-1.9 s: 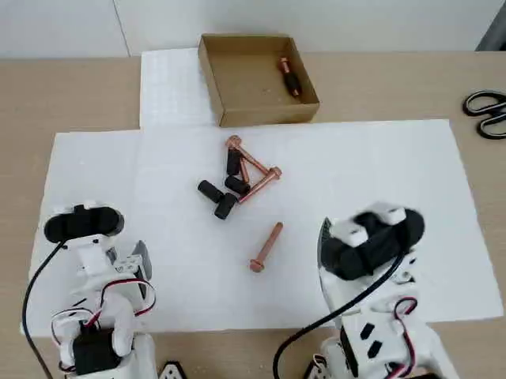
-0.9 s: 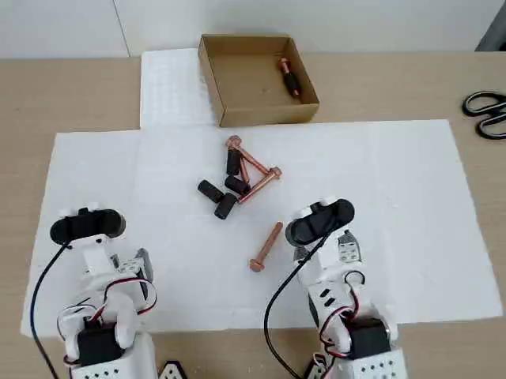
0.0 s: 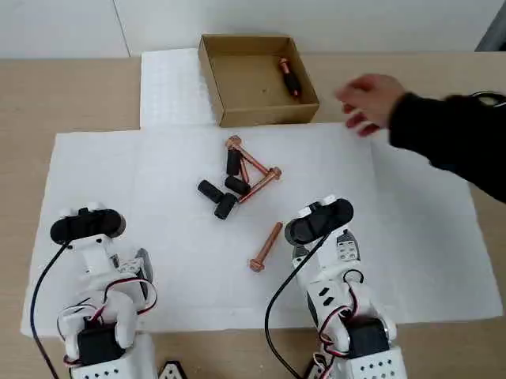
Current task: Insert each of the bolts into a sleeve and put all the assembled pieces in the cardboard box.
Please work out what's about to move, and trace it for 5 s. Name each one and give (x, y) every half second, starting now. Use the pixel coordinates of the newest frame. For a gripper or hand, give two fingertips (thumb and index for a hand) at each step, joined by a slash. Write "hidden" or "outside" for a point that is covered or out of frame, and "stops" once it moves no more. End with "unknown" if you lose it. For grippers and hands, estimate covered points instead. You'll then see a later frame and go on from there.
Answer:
cardboard box: (258, 80) (240, 46) (190, 79) (239, 74) (243, 75) (247, 75) stops
small white pad: (191, 87) (191, 87) (201, 86) (245, 85) (247, 85) stops
copper bolt with black sleeve: (290, 77) (277, 43) (195, 84) (209, 89) stops
left gripper: (115, 251)/(142, 249) (115, 251)/(142, 249) (115, 251)/(142, 249) (115, 251)/(142, 249) (115, 251)/(142, 249) (115, 251)/(142, 249) (115, 251)/(142, 249) (115, 251)/(142, 249) (115, 251)/(142, 248) (92, 238)/(121, 234) (54, 219)/(85, 213)
right gripper: (296, 238)/(323, 229) (296, 238)/(323, 229) (296, 238)/(323, 229) (296, 238)/(323, 229) (296, 238)/(323, 229) (296, 238)/(323, 229) (296, 238)/(323, 229) (294, 239)/(321, 229) (335, 230)/(366, 225) (342, 215)/(374, 212) (305, 202)/(335, 194)
human hand: (334, 94)/(346, 84) (292, 65)/(301, 47) (222, 96)/(242, 56) (274, 92)/(289, 51) outside outside outside outside outside outside outside

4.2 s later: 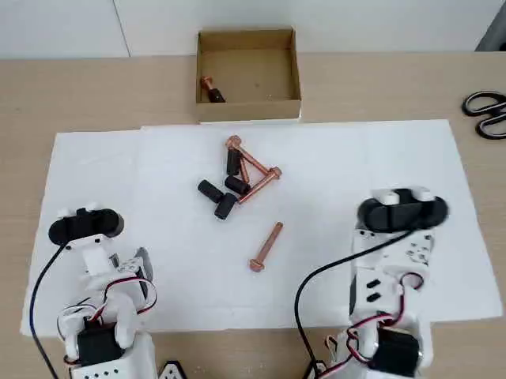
black sleeve: (210, 190) (210, 190) (210, 190) (210, 190) (210, 190) (210, 190) hidden hidden (239, 174) (312, 160) (370, 150)
left gripper: (115, 250)/(142, 247) (77, 231)/(107, 226) (38, 211)/(71, 204) (14, 195)/(49, 188) (44, 198)/(80, 191) (74, 200)/(111, 195) (75, 200)/(111, 195) (75, 200)/(111, 195) (104, 203)/(138, 202) (177, 210)/(204, 220) (240, 220)/(261, 237)
right gripper: (364, 223)/(397, 223) (327, 210)/(359, 205) (291, 197)/(320, 187) (256, 187)/(283, 172) (225, 188)/(250, 172) (195, 188)/(217, 172) (202, 197)/(216, 183) (204, 191)/(215, 180) (231, 177)/(244, 168) (304, 160)/(319, 156) (361, 148)/(379, 148)

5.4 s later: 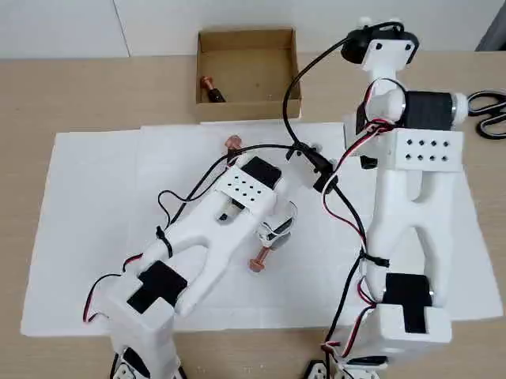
black sleeve: (369, 155) (379, 156) (379, 156) (381, 156) (385, 157) (389, 157) (391, 157) (391, 157) (386, 156) stops
copper bolt: (266, 247) (266, 247) (261, 245) (258, 218) (236, 199) (200, 196) (195, 211) (210, 238) (210, 247) stops
left gripper: (258, 236)/(277, 249) (258, 242)/(274, 253) (258, 242)/(269, 249) (255, 216)/(263, 224) (233, 197)/(239, 207) (200, 193)/(202, 204) (188, 192)/(187, 207) (188, 193)/(187, 216) (197, 202)/(226, 208) (195, 241)/(221, 234) (185, 249)/(213, 234)
right gripper: (361, 152)/(378, 153) (370, 153)/(387, 155) (370, 153)/(387, 155) (372, 154)/(390, 155) (376, 154)/(394, 156) (380, 155)/(398, 156) (382, 155)/(399, 156) (382, 155)/(399, 156) (377, 154)/(395, 156) stops

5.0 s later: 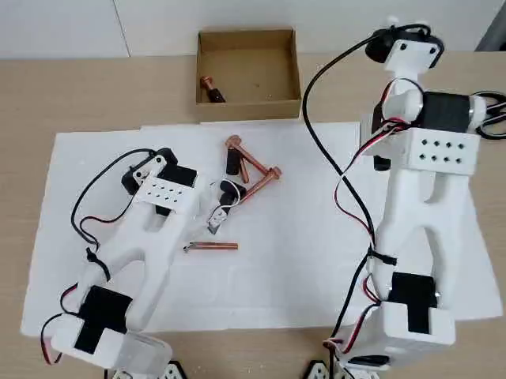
black sleeve: (383, 156) (383, 156) (383, 156) (383, 156) (383, 156) (380, 155) (367, 150) (350, 156) (330, 168) (314, 174) (305, 173)
copper bolt: (210, 246) (210, 246) (210, 254) (209, 255) (206, 246) (195, 201) (183, 173) (193, 144) (217, 115) (246, 99) (268, 100)
left gripper: (185, 249)/(213, 234) (182, 252)/(211, 239) (183, 260)/(210, 248) (187, 260)/(210, 248) (196, 242)/(206, 237) (191, 193)/(201, 194) (180, 166)/(191, 166) (189, 139)/(201, 140) (211, 113)/(225, 114) (239, 97)/(254, 98) (261, 96)/(276, 98)
right gripper: (374, 154)/(391, 156) (374, 154)/(391, 156) (374, 154)/(391, 156) (374, 154)/(391, 156) (374, 154)/(391, 156) (371, 153)/(389, 154) (354, 147)/(378, 145) (337, 151)/(361, 148) (318, 161)/(339, 158) (303, 165)/(323, 162) (294, 163)/(314, 159)

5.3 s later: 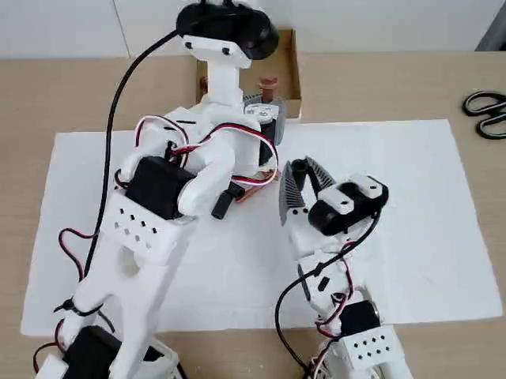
black sleeve: (299, 172) (277, 181) hidden hidden hidden hidden hidden hidden hidden (276, 182) hidden
copper bolt: (267, 99) (269, 111) (273, 128) (274, 135) (273, 136) (274, 143) (277, 155) (276, 165) (275, 169) (275, 174) (275, 179)
left gripper: (260, 96)/(276, 98) (262, 108)/(277, 111) (265, 123)/(282, 126) (267, 129)/(284, 133) (266, 131)/(283, 135) (266, 138)/(283, 141) (269, 148)/(287, 152) (267, 157)/(287, 164) (263, 163)/(292, 173) (259, 168)/(297, 182) (262, 151)/(299, 167)
right gripper: (288, 163)/(308, 157) (264, 173)/(285, 166) stops

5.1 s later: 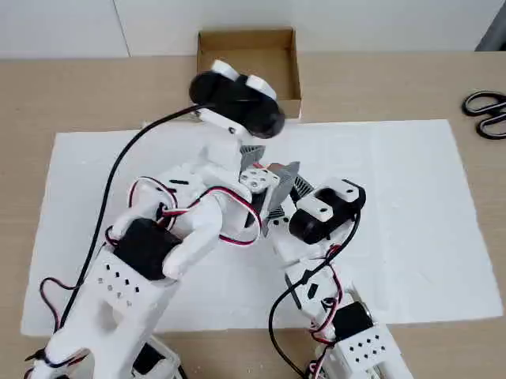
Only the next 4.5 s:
black sleeve: hidden (274, 186) hidden hidden (277, 43) hidden hidden hidden hidden hidden
copper bolt: (274, 180) (274, 181) hidden hidden (275, 41) hidden hidden hidden (254, 86) hidden
left gripper: (263, 147)/(299, 163) (174, 107)/(211, 113) (113, 152)/(150, 151) (91, 178)/(127, 175) (94, 184)/(130, 182) (94, 184)/(130, 182) (94, 184)/(130, 182) (94, 184)/(130, 182) (94, 184)/(130, 182) (96, 191)/(133, 188)
right gripper: (263, 174)/(284, 167) (263, 174)/(283, 167) (288, 133)/(308, 127) (283, 78)/(301, 72) (262, 47)/(278, 42) (253, 56)/(270, 51) (248, 62)/(269, 58) (247, 63)/(274, 57) (240, 48)/(271, 41) (224, 107)/(253, 98)

